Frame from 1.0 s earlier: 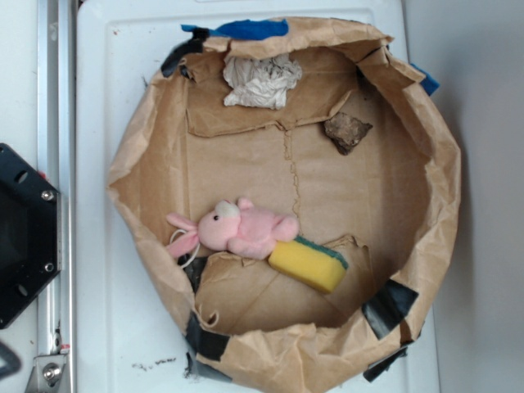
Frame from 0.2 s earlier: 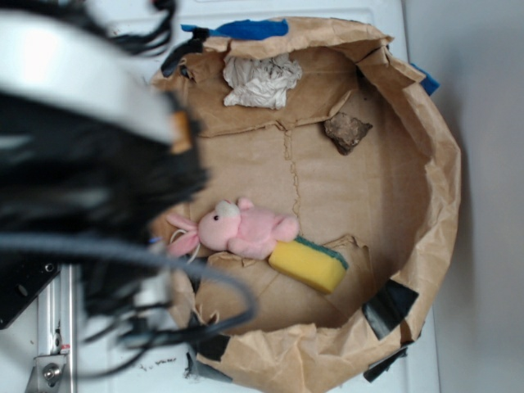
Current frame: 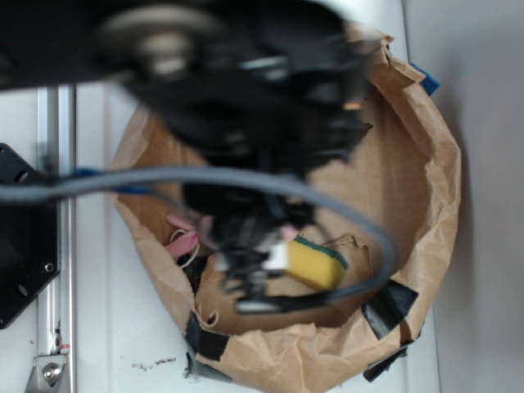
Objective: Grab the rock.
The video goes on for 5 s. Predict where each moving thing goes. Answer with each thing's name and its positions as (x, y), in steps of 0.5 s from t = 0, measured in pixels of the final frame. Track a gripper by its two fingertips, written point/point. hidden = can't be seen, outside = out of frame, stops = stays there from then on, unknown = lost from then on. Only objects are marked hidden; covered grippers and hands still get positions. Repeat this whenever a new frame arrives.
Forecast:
robot's right gripper: (249, 143)/(250, 258) (290, 143)/(287, 257) (281, 156)/(286, 243) (279, 142)/(287, 223) (297, 127)/(319, 204) (309, 121)/(340, 192) (336, 120)/(368, 188) (345, 123)/(370, 190) (353, 129)/(369, 188) (352, 136)/(362, 192) (340, 150)/(348, 211)

